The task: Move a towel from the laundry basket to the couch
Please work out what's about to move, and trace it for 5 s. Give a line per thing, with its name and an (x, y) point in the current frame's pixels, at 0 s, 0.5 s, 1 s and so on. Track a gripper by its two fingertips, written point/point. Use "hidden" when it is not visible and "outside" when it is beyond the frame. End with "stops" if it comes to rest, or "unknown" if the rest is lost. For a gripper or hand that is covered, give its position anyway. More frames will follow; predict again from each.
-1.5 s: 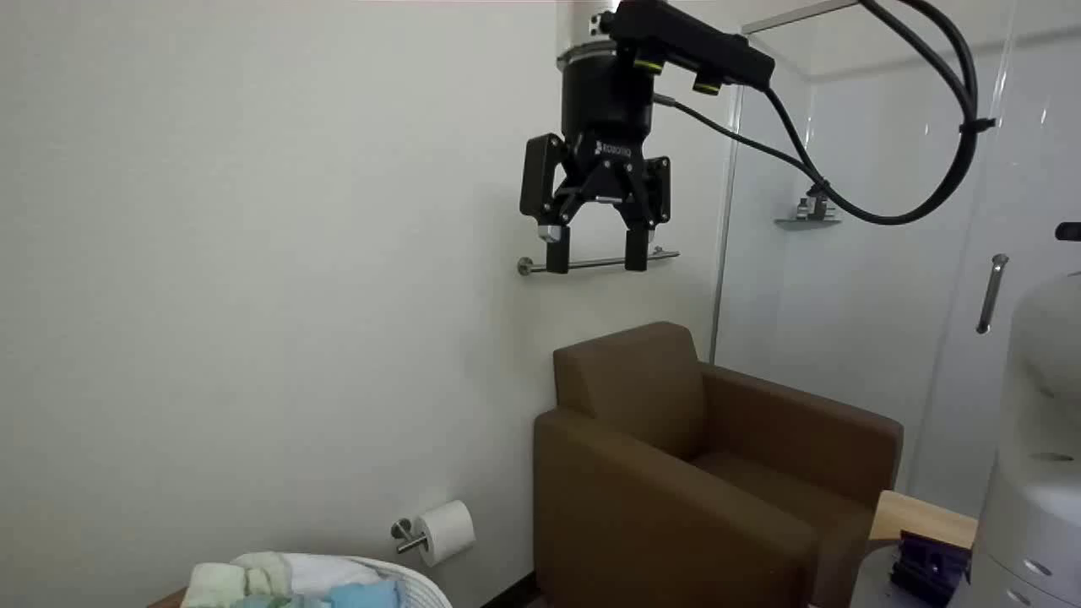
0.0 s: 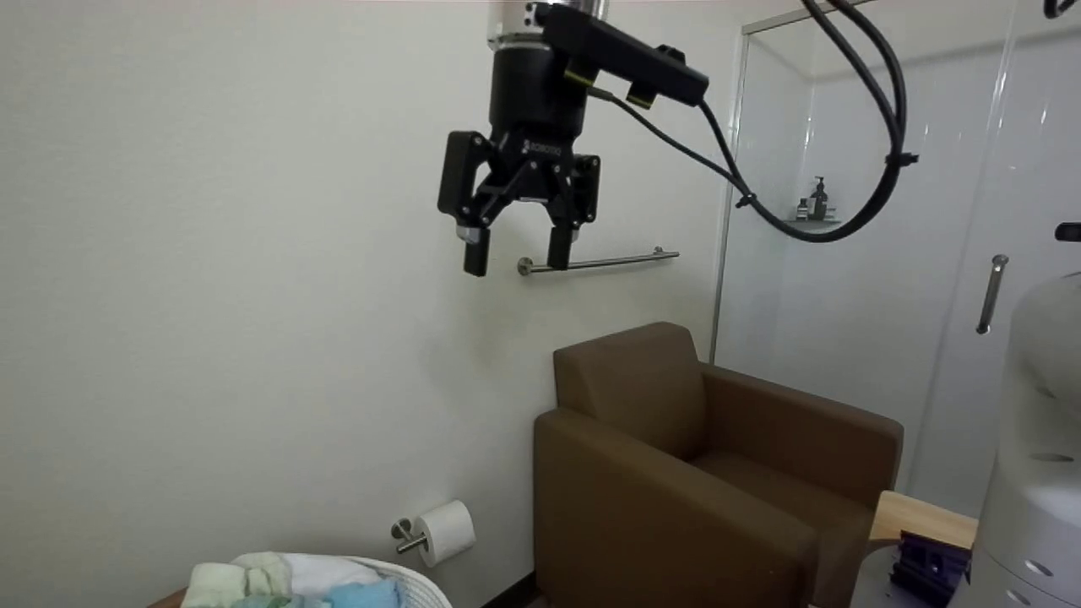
blue and white towel with orange pattern: (250, 606) (250, 606) (250, 606) (250, 606) hidden hidden (250, 606) (266, 584) (393, 447) (505, 360) (570, 334)
black robot gripper: (475, 274)/(557, 267) (310, 368)/(411, 350) (190, 512)/(311, 505) (105, 606)/(237, 606) outside outside (179, 606)/(199, 606) (253, 543)/(269, 535) (391, 403)/(401, 395) (498, 320)/(509, 315) (567, 301)/(576, 297)

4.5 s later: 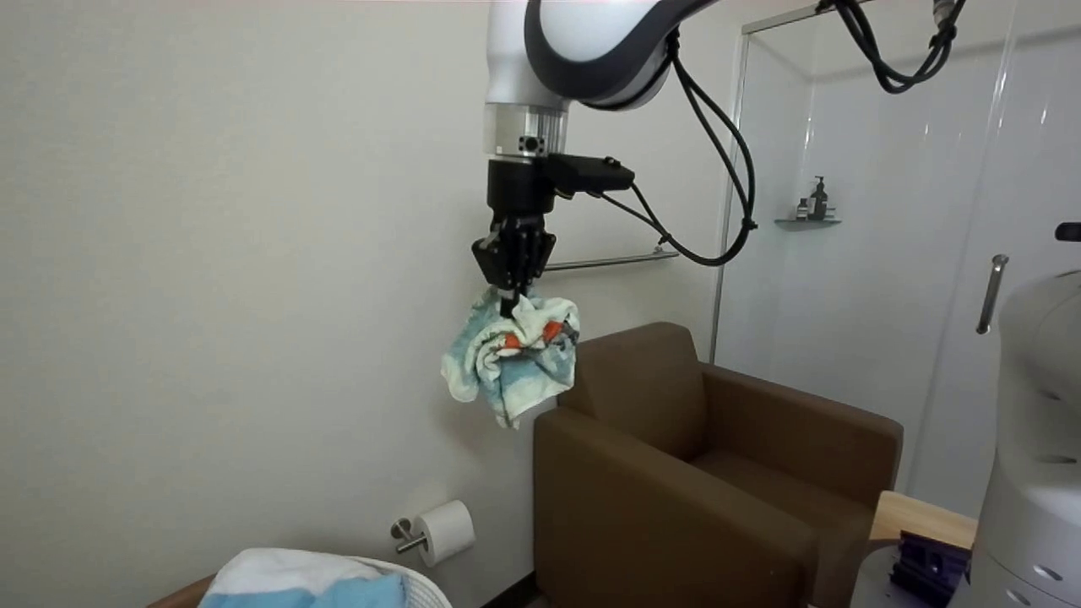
blue and white towel with orange pattern: (512, 355) (574, 332) (679, 302) (752, 292) (754, 292) (747, 296) (745, 309) (729, 342) (719, 422) (711, 486) (711, 486)
black robot gripper: (505, 316)/(515, 311) (572, 300)/(580, 296) (679, 275)/(686, 272) (755, 265)/(761, 264) (754, 266)/(760, 265) (740, 272)/(747, 271) (736, 281)/(745, 281) (719, 288)/(737, 287) (709, 282)/(742, 279) (693, 278)/(737, 273) (646, 290)/(692, 282)

